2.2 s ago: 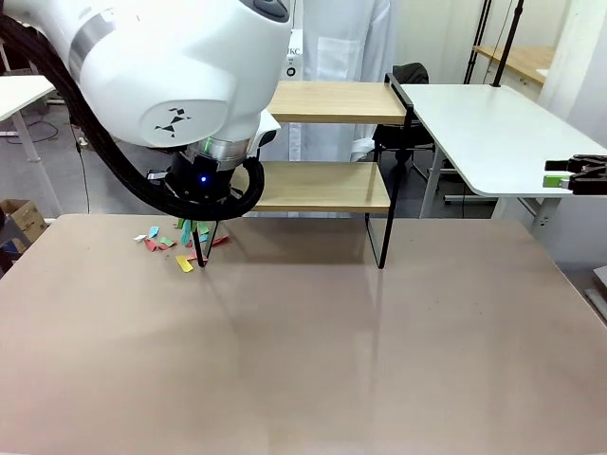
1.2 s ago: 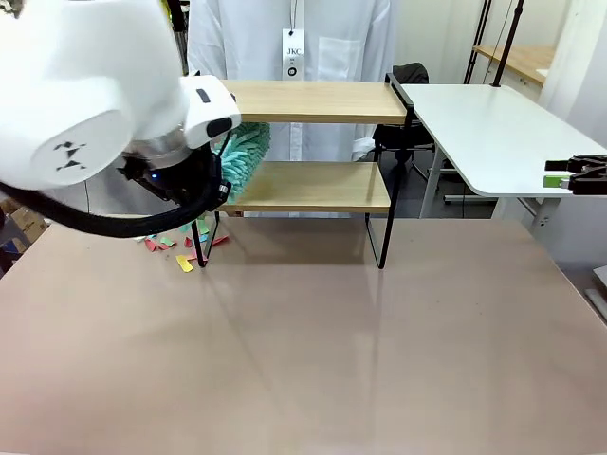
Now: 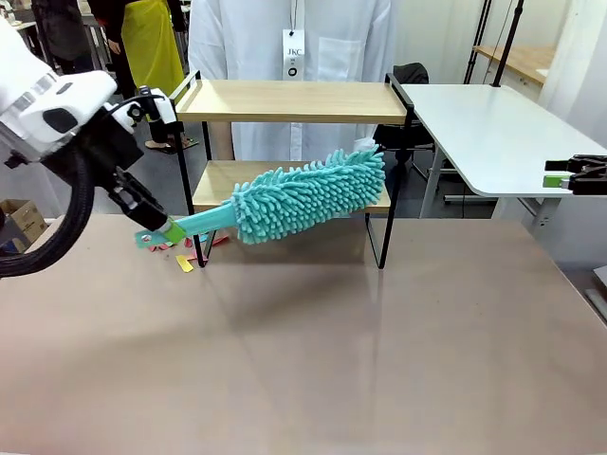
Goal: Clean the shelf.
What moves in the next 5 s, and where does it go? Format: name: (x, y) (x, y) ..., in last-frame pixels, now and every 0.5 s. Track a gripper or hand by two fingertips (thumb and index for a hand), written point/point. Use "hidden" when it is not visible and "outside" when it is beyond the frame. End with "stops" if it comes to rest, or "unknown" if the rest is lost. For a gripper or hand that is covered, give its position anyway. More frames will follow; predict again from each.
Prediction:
turquoise microfiber duster: (283, 201) (276, 204) (253, 208) (180, 237) (130, 271) (131, 268) (129, 270) (143, 270) (196, 254) (262, 227) (270, 230)
robot's left gripper: (180, 237)/(179, 234) (162, 238)/(161, 234) (135, 225)/(135, 221) (22, 225)/(27, 220) outside outside outside outside (57, 246)/(61, 242) (120, 254)/(123, 249) (150, 265)/(152, 260)
robot's right gripper: (546, 167)/(544, 180) (546, 167)/(544, 180) (546, 167)/(544, 180) (546, 167)/(544, 180) (546, 167)/(544, 180) (546, 167)/(544, 180) (546, 167)/(544, 180) (547, 162)/(546, 174) (555, 113)/(573, 124) (499, 135)/(529, 147) (473, 146)/(502, 158)

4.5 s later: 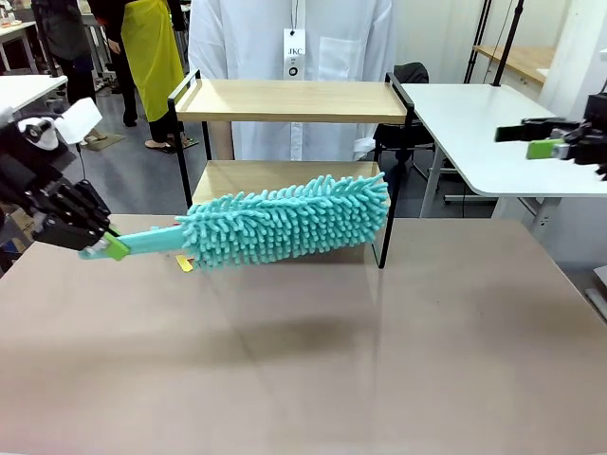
turquoise microfiber duster: (262, 227) (270, 230) (277, 233) stops
robot's left gripper: (120, 254)/(123, 249) (150, 265)/(152, 260) (145, 264)/(147, 259) (145, 264)/(147, 259) (145, 264)/(147, 259) (145, 264)/(147, 259) (145, 264)/(147, 259) (144, 264)/(146, 259) (143, 264)/(145, 259) (144, 264)/(146, 259) (139, 271)/(148, 250)
robot's right gripper: (499, 135)/(529, 147) (473, 146)/(502, 158) (473, 147)/(501, 160) (425, 179)/(443, 201) (390, 194)/(406, 217) (371, 197)/(389, 218) (353, 200)/(373, 222) (333, 209)/(350, 229) (334, 226)/(337, 229) stops

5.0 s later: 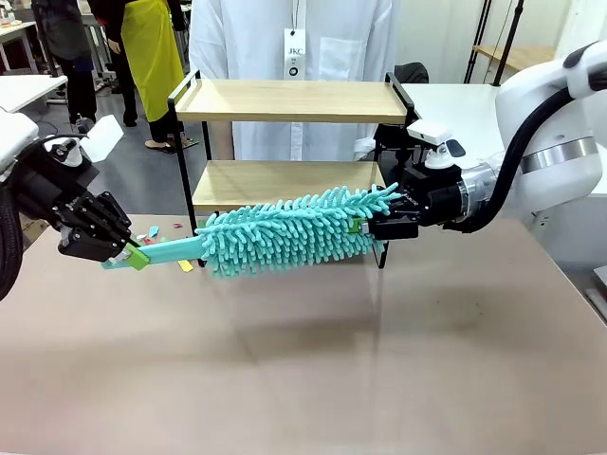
turquoise microfiber duster: (275, 235) (275, 236) (275, 237) (275, 237) (286, 193) (340, 89) (447, 38) (530, 46) (542, 92) (533, 145) (528, 160)
robot's left gripper: (139, 271)/(148, 250) (115, 258)/(135, 225) (42, 185)/(70, 158) outside/(28, 147) outside/(19, 147) stops
robot's right gripper: (334, 223)/(337, 227) (334, 225)/(337, 229) (334, 225)/(337, 229) (334, 225)/(337, 229) (347, 192)/(351, 196) (398, 98)/(399, 101) (502, 43)/(500, 45) (580, 59)/(575, 60) (593, 103)/(587, 102) (561, 157)/(556, 155) (552, 173)/(546, 172)

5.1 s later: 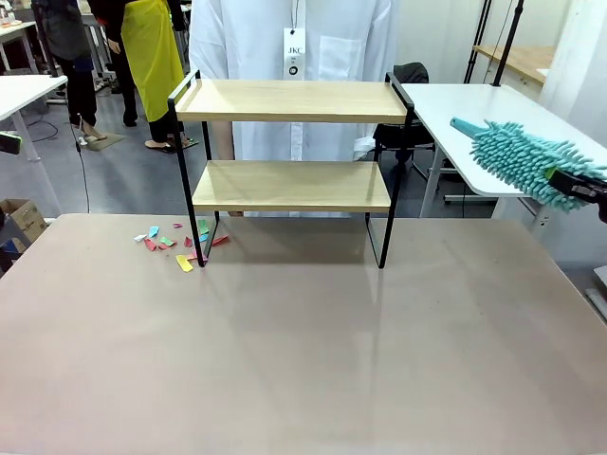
turquoise microfiber duster: (528, 161) (528, 161) (528, 161) (528, 160) (528, 158) (527, 154) (527, 154) (528, 159) (531, 161) (482, 177) (404, 201)
hand on the right: outside outside (474, 142)/(459, 169) (487, 124)/(468, 144) (487, 122)/(468, 143) (486, 120)/(467, 141) (486, 121)/(467, 141) (487, 124)/(469, 145) (489, 127)/(471, 147) (452, 143)/(439, 160) (393, 168)/(385, 179)
robot's right gripper: (551, 173)/(546, 171) (551, 172)/(546, 170) (551, 172)/(546, 170) (551, 171)/(546, 170) (557, 172)/(545, 169) (577, 157)/(556, 150) outside outside outside stops

